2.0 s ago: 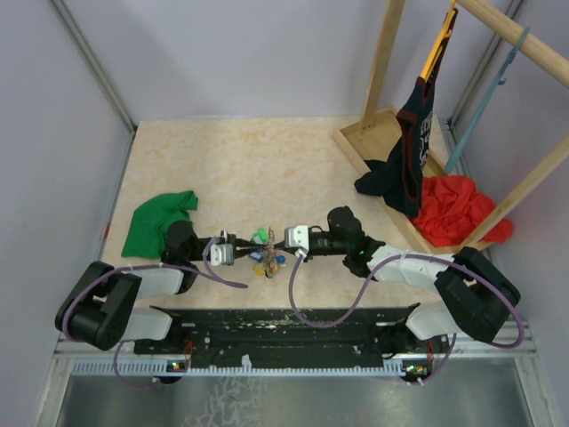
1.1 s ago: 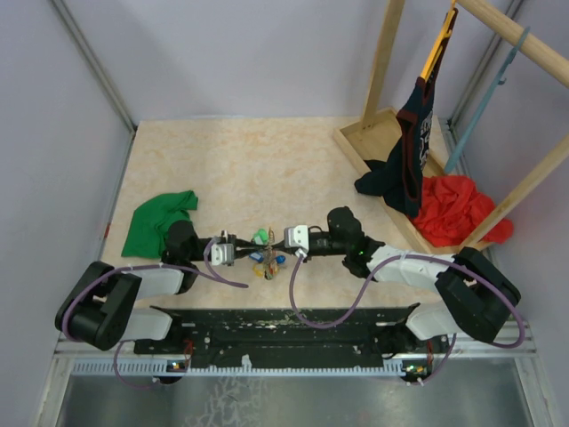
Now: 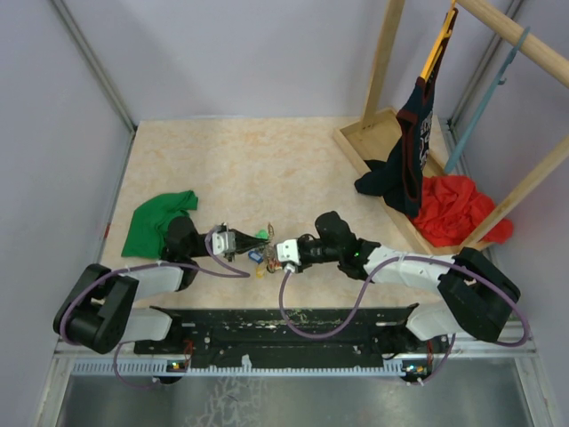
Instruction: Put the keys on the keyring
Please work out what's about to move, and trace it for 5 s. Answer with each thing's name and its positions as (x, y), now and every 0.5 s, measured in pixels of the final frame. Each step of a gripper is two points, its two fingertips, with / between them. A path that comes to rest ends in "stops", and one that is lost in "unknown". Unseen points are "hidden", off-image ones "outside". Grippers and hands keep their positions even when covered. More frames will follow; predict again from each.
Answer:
key with red tag: (275, 263) (277, 254) (276, 254) (275, 254) (275, 254) (275, 254) (275, 254) (275, 253) (275, 252) (286, 249) (313, 264)
robot's left gripper: (268, 243)/(268, 243) (268, 242)/(268, 242) (268, 244)/(268, 244) (268, 246)/(268, 246) (268, 246)/(268, 246) (268, 247)/(268, 247) (268, 247)/(268, 247) (268, 246)/(268, 246) (268, 245)/(268, 245) (266, 240)/(266, 240) (257, 226)/(257, 226)
robot's right gripper: (274, 255)/(274, 255) (275, 245)/(275, 244) (275, 244)/(275, 243) (275, 245)/(275, 244) (275, 245)/(275, 245) (275, 246)/(275, 245) (274, 246)/(274, 245) (273, 245)/(273, 245) (270, 243)/(270, 242) (279, 241)/(279, 240) (312, 256)/(312, 255)

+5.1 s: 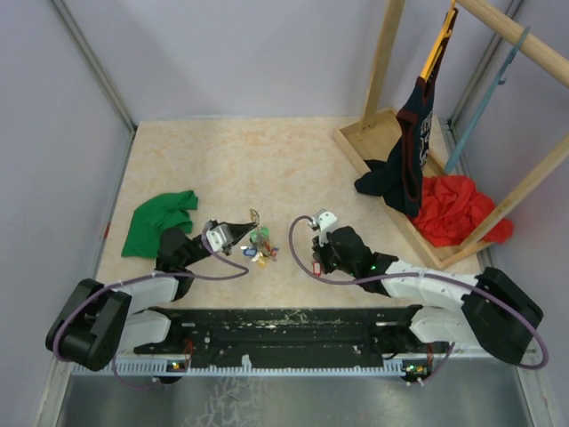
key with red tag: (317, 266) (316, 257) (315, 249) (314, 248) (315, 248) (317, 248) (318, 248) (314, 247) stops
robot's left gripper: (257, 224)/(257, 224) (254, 222)/(254, 222) (254, 221)/(254, 221) (249, 218)/(249, 218) stops
robot's right gripper: (314, 254)/(315, 254) (311, 236)/(311, 235) (305, 239)/(313, 235) (298, 235)/(307, 229) (303, 244)/(310, 239) (307, 241)/(309, 240) (313, 240)/(314, 240) (306, 238)/(307, 237) (304, 238)/(310, 234) (307, 237)/(315, 233) (307, 242)/(315, 240)

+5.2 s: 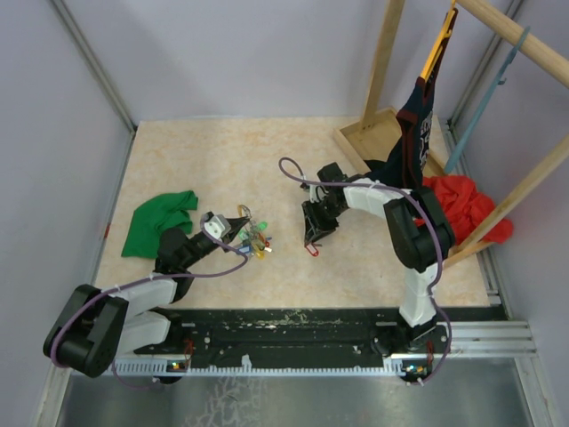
key with red tag: (312, 248) (311, 249) (309, 246) (305, 239) hidden hidden hidden (309, 232) stops
robot's right gripper: (306, 242)/(312, 241) (307, 242)/(308, 242) (308, 241)/(309, 240) (308, 225)/(309, 225) (309, 221)/(310, 221) (312, 219)/(312, 219) (304, 228)/(309, 224) (300, 218)/(309, 211) (302, 232)/(309, 226) (304, 231)/(311, 226) (309, 224)/(310, 223)

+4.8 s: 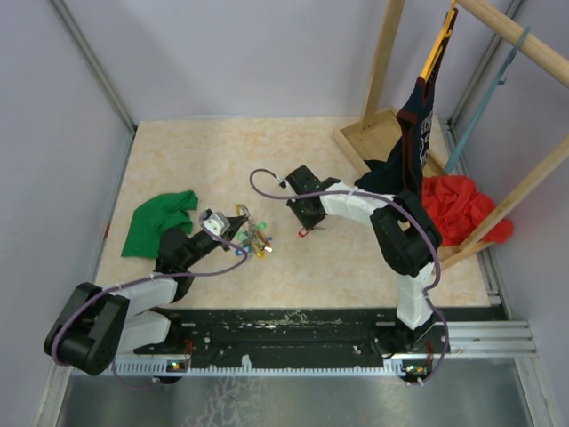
key with red tag: (309, 231) (310, 226) (311, 222) (312, 220) (314, 220) (314, 221) (314, 221) (314, 221) (315, 221) (316, 223) (306, 219)
robot's right gripper: (307, 227)/(311, 224) (310, 221)/(311, 221) (316, 218)/(317, 218) (317, 217)/(318, 217) (313, 213)/(319, 211) (314, 213)/(322, 211) (316, 220)/(321, 219) (317, 218)/(321, 217) (318, 218)/(320, 217) (318, 216)/(319, 215) (307, 209)/(308, 209)

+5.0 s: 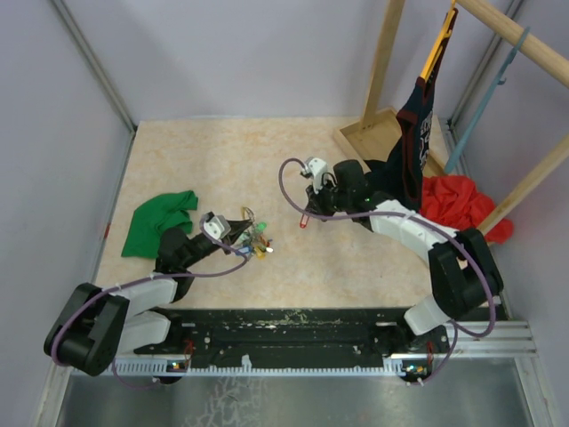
keyring with coloured tagged keys: (255, 237) (257, 237) (260, 241) (262, 243) stops
key with red tag: (305, 219) (298, 212) (292, 216) (279, 236) (273, 245) stops
robot's left gripper: (252, 222)/(252, 222) (255, 223)/(255, 223) (261, 227)/(261, 227) (264, 233)/(264, 233) stops
robot's right gripper: (305, 210)/(306, 209) (297, 205)/(297, 205) (293, 205)/(293, 205) (275, 231)/(275, 230) (273, 234)/(273, 233) (272, 236)/(271, 235) (271, 236)/(271, 235) (271, 236)/(271, 235) (270, 236)/(270, 235) (269, 235)/(269, 234) (266, 232)/(266, 231)

